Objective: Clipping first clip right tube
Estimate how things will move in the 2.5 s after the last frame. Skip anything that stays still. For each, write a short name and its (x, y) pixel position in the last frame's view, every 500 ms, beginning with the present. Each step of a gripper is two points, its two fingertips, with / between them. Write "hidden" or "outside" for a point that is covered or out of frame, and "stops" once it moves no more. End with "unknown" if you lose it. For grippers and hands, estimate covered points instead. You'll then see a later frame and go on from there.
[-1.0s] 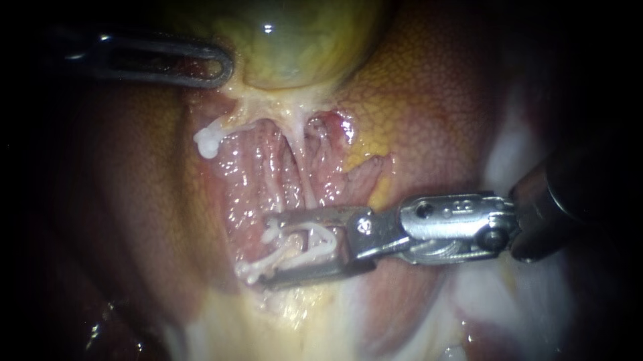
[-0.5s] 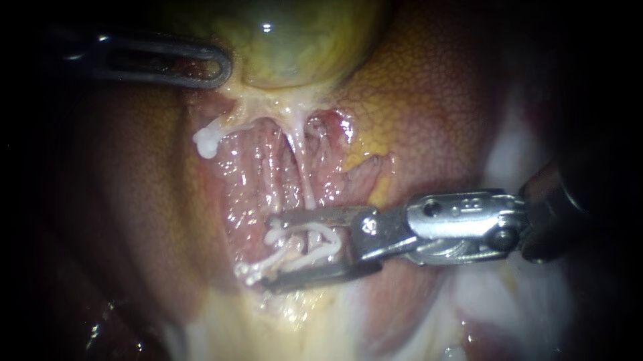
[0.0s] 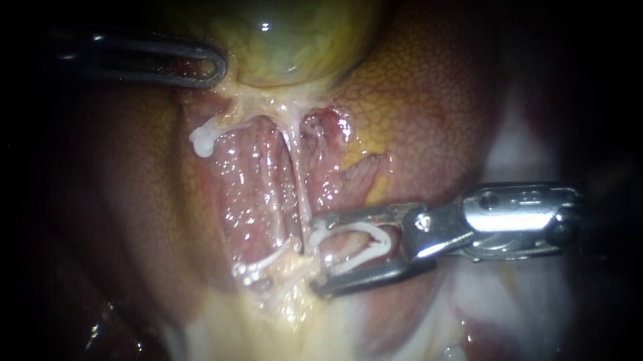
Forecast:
white surgical clip: (351, 247) (341, 235) (331, 223) (320, 216) (314, 248) (306, 270)
right gripper: (313, 222)/(315, 291) (303, 212)/(308, 275) (293, 202)/(301, 259) (279, 197)/(291, 250) (270, 231)/(294, 291) (261, 252)/(284, 314)

